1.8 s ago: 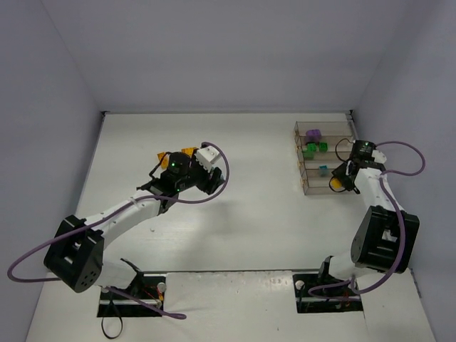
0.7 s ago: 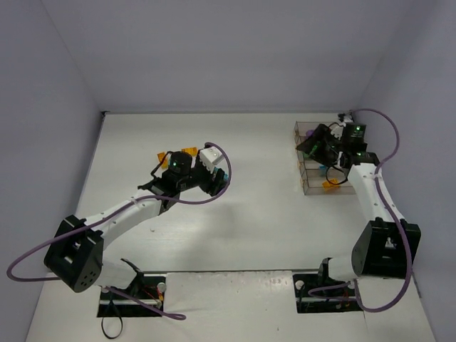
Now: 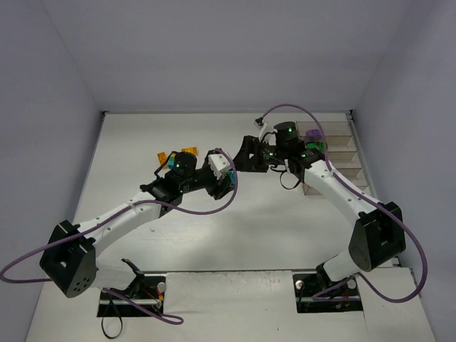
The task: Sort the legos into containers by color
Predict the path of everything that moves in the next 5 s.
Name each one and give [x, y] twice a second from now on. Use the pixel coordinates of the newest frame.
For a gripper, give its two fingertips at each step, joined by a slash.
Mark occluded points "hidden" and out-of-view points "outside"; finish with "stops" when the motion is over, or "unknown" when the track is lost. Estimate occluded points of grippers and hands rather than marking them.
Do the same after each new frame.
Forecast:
teal rounded printed lego: [230, 177] [231, 177] [232, 175] [235, 168] [237, 161] [236, 157] [235, 153] [243, 151] [266, 145] [313, 144] [318, 159]
purple rounded printed lego: hidden hidden [224, 176] [226, 172] [228, 167] [227, 164] [225, 161] [226, 162] [225, 164] [218, 171] [215, 181]
robot's left gripper: [229, 172]/[236, 184] [228, 169]/[236, 181] [226, 165]/[237, 182] [208, 151]/[223, 164] [208, 161]/[217, 166] [218, 155]/[221, 161] [221, 159]/[223, 163] [225, 160]/[226, 162] [225, 162]/[226, 164] [216, 169]/[218, 171] [214, 178]/[216, 181]
robot's right gripper: [228, 169]/[238, 170] [225, 173]/[233, 174] [227, 175]/[230, 175] [238, 164]/[242, 164] [239, 160]/[242, 160] [238, 157]/[239, 156] [237, 154]/[238, 152] [237, 153]/[238, 151] [264, 144]/[266, 143] [314, 141]/[318, 145] [317, 155]/[321, 160]

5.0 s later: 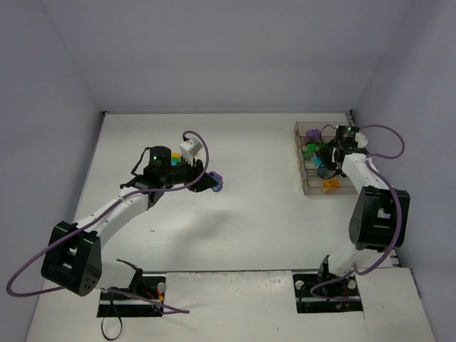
purple rounded printed lego: [215, 182] [216, 183] [226, 170] [231, 158] [233, 157] [236, 154] [293, 125] [313, 127] [328, 129] stops
robot's left gripper: [214, 179]/[217, 182] [215, 181]/[218, 184] [225, 169]/[227, 171] [230, 157]/[231, 158] [233, 157]/[234, 159] [228, 156]/[235, 161] [179, 154]/[198, 156] [163, 172]/[184, 173] [163, 175]/[184, 177] stops
robot's right gripper: [317, 156]/[321, 160] [309, 151]/[319, 162] [252, 153]/[258, 151] [237, 169]/[239, 164] [233, 167]/[234, 164] [235, 164]/[237, 162] [290, 127]/[294, 130] [309, 124]/[313, 129] [324, 124]/[326, 129] [327, 123]/[331, 131] [322, 118]/[329, 129]

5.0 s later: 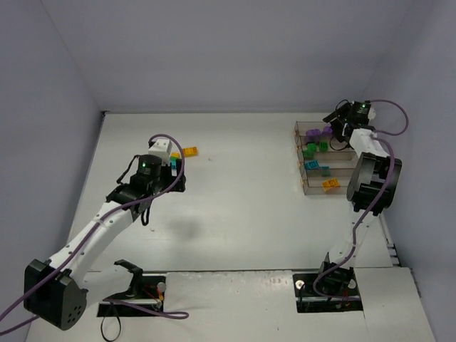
long orange lego brick: hidden [162, 160] [163, 160] [163, 160] [163, 156] [184, 138] [207, 136] [213, 134] [216, 135] [290, 145] [322, 176]
robot's left gripper: [163, 177]/[184, 179] [169, 152]/[189, 154] [152, 152]/[168, 147] [160, 161]/[169, 157] [163, 157]/[167, 155] [185, 135]/[188, 132] [210, 134]/[211, 133] [217, 131]/[218, 132] [216, 134]/[220, 135] [181, 141]/[199, 142] [164, 173]/[184, 175]
robot's right gripper: [323, 119]/[330, 129] [300, 123]/[310, 131] [275, 150]/[285, 154] [271, 155]/[281, 159] [260, 160]/[270, 162] [229, 152]/[236, 148] [212, 153]/[217, 150] [210, 148]/[214, 144] [211, 147]/[213, 146] [279, 152]/[284, 154] [322, 174]/[327, 179]

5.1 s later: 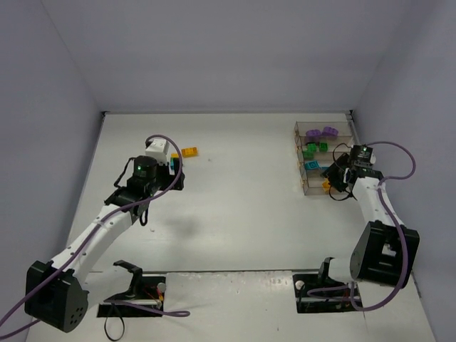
long orange lego brick: [326, 181] [316, 182] [312, 182] stops
orange curved lego brick: [190, 152] [190, 152] [190, 152] [190, 152] [190, 152] [204, 149] [228, 155] [241, 161] [300, 160] [326, 174] [322, 180]
robot's left gripper: [163, 174]/[184, 175] [163, 173]/[184, 175] [178, 148]/[196, 153] [182, 147]/[195, 153] [190, 153]/[194, 156] [194, 158]/[197, 161] [228, 158]/[231, 162] [229, 160]/[232, 165] [204, 162]/[221, 174] [164, 168]/[185, 170] [160, 166]/[180, 165]
robot's right gripper: [322, 175]/[326, 180] [317, 173]/[327, 185] [310, 158]/[321, 167] [296, 161]/[307, 168] [292, 162]/[303, 168] [276, 157]/[286, 162] [238, 154]/[248, 156] [233, 155]/[235, 155] [301, 151]/[303, 152] [333, 169]/[335, 170] [319, 173]/[332, 181]

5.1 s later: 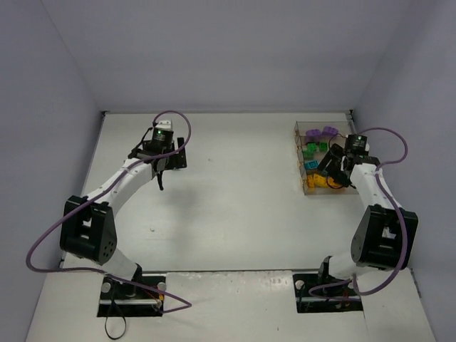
green lego brick: hidden hidden [176, 161] hidden hidden hidden hidden [220, 174] stops
small teal lego brick: [175, 165] [175, 165] [175, 165] [175, 165] [175, 165] hidden hidden hidden hidden hidden [215, 175]
robot's left gripper: [162, 165]/[182, 163] [169, 164]/[188, 161] [169, 164]/[185, 162] [171, 167]/[186, 166] [175, 166]/[184, 166] [178, 162]/[186, 162] [207, 168]/[212, 175] [220, 175]/[224, 183] [221, 176]/[224, 185] stops
robot's right gripper: [318, 170]/[331, 179] [304, 150]/[317, 157] [297, 156]/[310, 162] [293, 158]/[305, 163] [291, 160]/[303, 165] [283, 162]/[295, 166] [261, 154]/[270, 156] [230, 166]/[240, 166] [222, 171]/[232, 171] [223, 173]/[226, 173] [222, 173]/[226, 173]

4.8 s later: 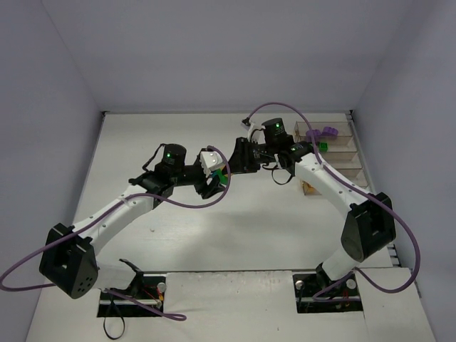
small yellow-orange lego brick: [227, 171] [227, 171] [228, 170] [262, 159] [325, 169] [340, 180] [341, 183] hidden [341, 183] hidden hidden
green lego brick: [222, 177] [222, 176] [223, 175] [223, 174] [221, 174] [219, 178] [219, 180] [222, 175] [222, 174] [225, 172] [228, 168]
robot's right gripper: [222, 173]/[226, 173] [222, 172]/[226, 172] [222, 170]/[226, 171] [250, 159]/[254, 160] [326, 164]/[331, 167] [325, 172]/[335, 179] [292, 159]/[303, 164] [228, 169]/[237, 169] [217, 172]/[226, 172] [217, 175]/[220, 175] [226, 167]/[229, 167]

